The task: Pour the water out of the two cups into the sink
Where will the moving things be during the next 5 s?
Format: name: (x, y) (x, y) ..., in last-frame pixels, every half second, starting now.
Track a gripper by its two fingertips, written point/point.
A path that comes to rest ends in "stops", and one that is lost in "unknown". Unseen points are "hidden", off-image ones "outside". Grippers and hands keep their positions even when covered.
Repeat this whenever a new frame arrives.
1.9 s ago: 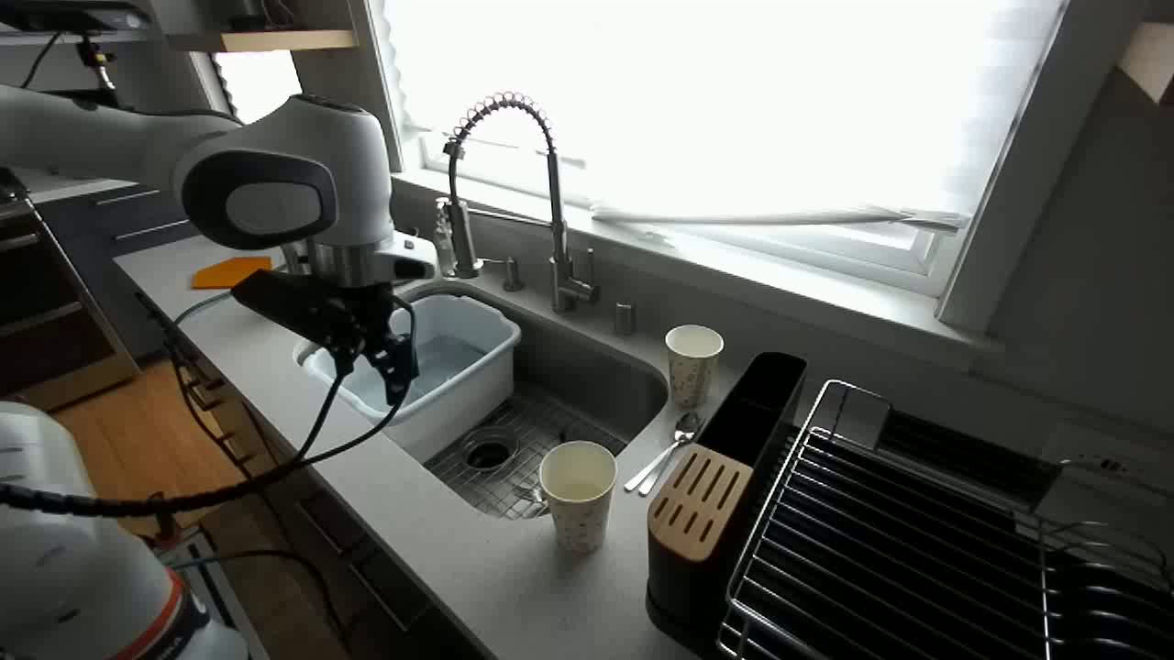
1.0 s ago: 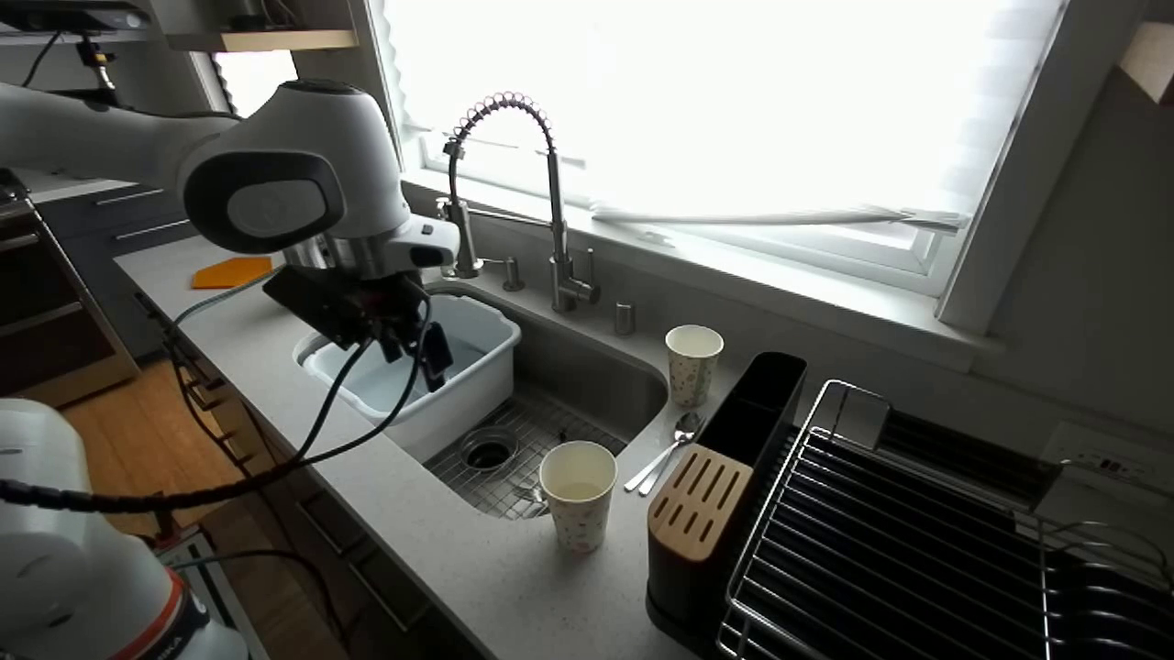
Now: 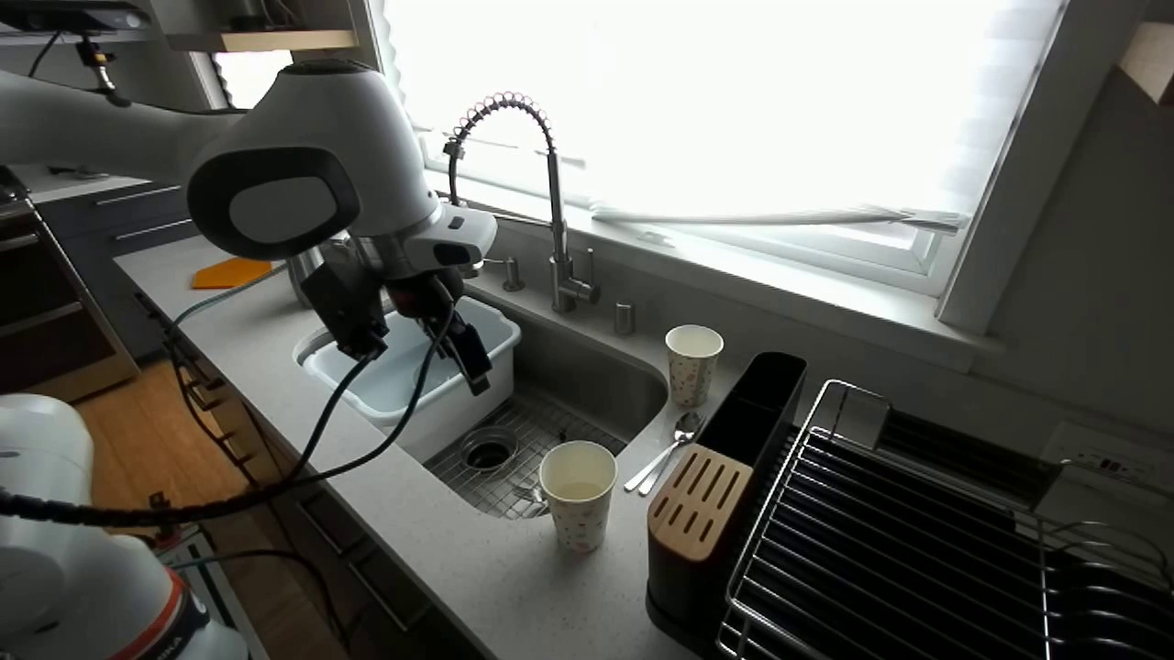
speckled paper cup: (578, 495) (578, 495) (578, 495) (578, 495) (578, 495) (578, 495) (576, 491) (577, 442) (576, 357) (577, 315) (580, 279)
gripper: (481, 391)/(449, 358) (497, 453)/(481, 414) (531, 492)/(519, 437) (561, 511)/(551, 452) (567, 526)/(561, 464) (571, 524)/(568, 492) (576, 503)/(576, 500) (586, 446)/(585, 444) (571, 323)/(570, 323) (565, 279)/(564, 280) (564, 251)/(564, 252)

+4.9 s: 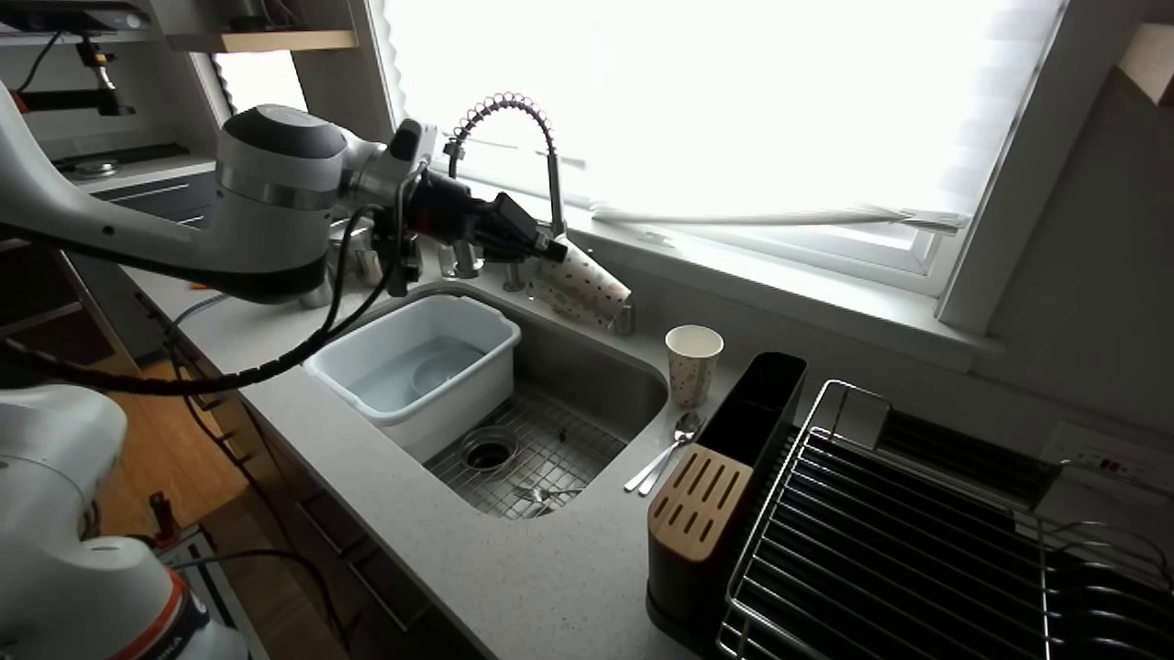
speckled paper cup: (580, 282) (584, 255) (588, 226) (589, 219) (588, 263) (586, 320) (569, 377) (527, 434) (496, 483) (513, 502) (531, 521)
gripper: (565, 255)/(564, 257) (561, 225)/(561, 226) (562, 196)/(562, 198) (555, 188)/(556, 190) (564, 212)/(564, 214) (578, 287)/(578, 288) (572, 351)/(571, 351) (545, 432)/(544, 431) (498, 486)/(498, 484) (507, 513)/(507, 510) (540, 536)/(540, 533)

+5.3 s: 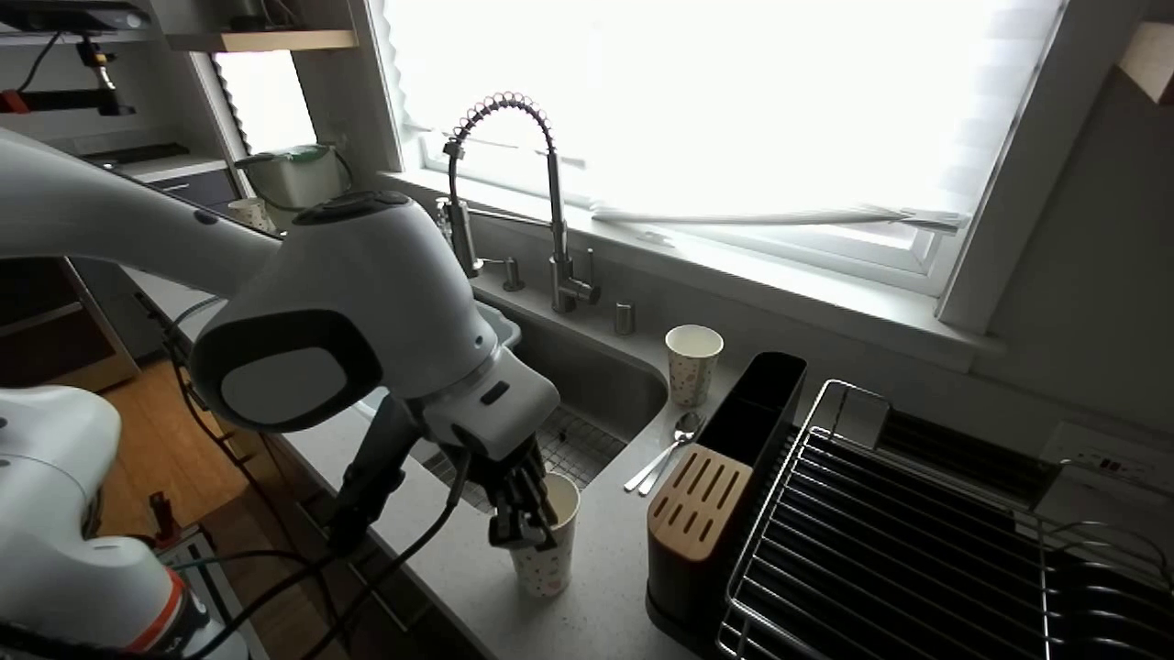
speckled paper cup: (692, 365) (692, 365) (692, 365) (692, 365) (692, 365) (692, 365) (692, 365) (692, 365) (691, 364) (683, 355) (659, 325)
gripper: (548, 546)/(548, 527) (559, 525)/(560, 465) (559, 518)/(559, 448) (625, 438)/(614, 378) (674, 359)/(656, 316) (686, 360)/(672, 319) (693, 368)/(681, 327) (704, 384)/(695, 352) (703, 374)/(701, 365) (696, 358)/(695, 356) (668, 310)/(666, 309)

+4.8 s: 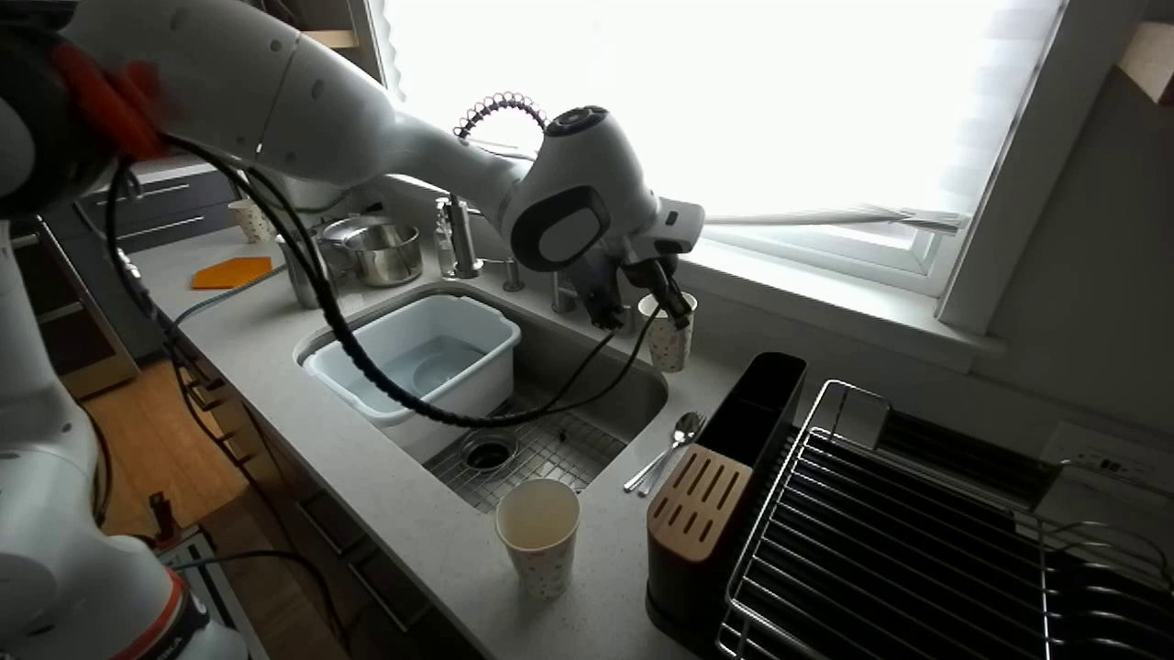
speckled paper cup: (668, 330) (645, 318) (633, 315) (631, 302) (644, 297) (642, 270) (646, 241) (652, 219) (657, 198) (660, 174) (661, 169)
gripper: (682, 327)/(681, 326) (660, 311)/(659, 309) (650, 307)/(649, 306) (644, 282)/(642, 282) (651, 272)/(649, 272) (643, 239)/(642, 240) (636, 207)/(635, 209) (635, 186)/(634, 188) (636, 168)/(636, 170) (634, 142)/(634, 145) (633, 135)/(633, 137)

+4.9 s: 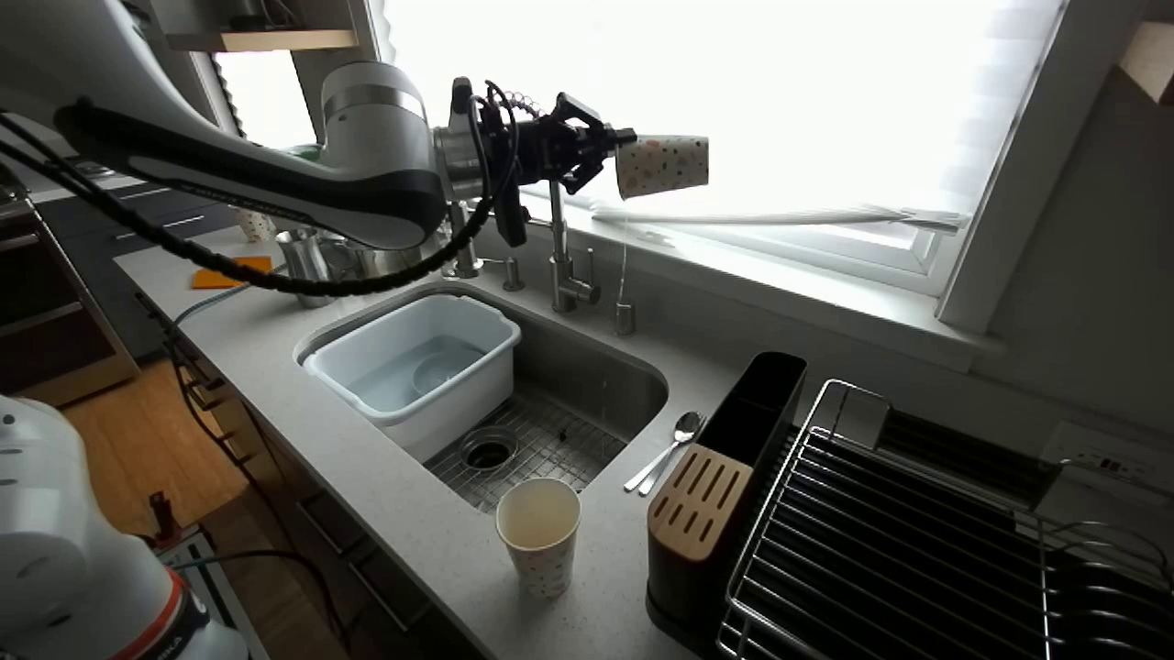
speckled paper cup: (660, 165) (664, 198) (655, 244) (646, 292) (637, 339) (654, 325) (672, 333) (688, 345) (689, 349) stops
gripper: (633, 135)/(633, 137) (642, 163)/(641, 165) (651, 228)/(650, 229) (649, 282)/(648, 282) (647, 321)/(646, 320) (665, 314)/(664, 312) (679, 333)/(678, 332) (695, 347)/(695, 345) (704, 351)/(699, 332) (710, 291)/(697, 253) (642, 254)/(624, 222)

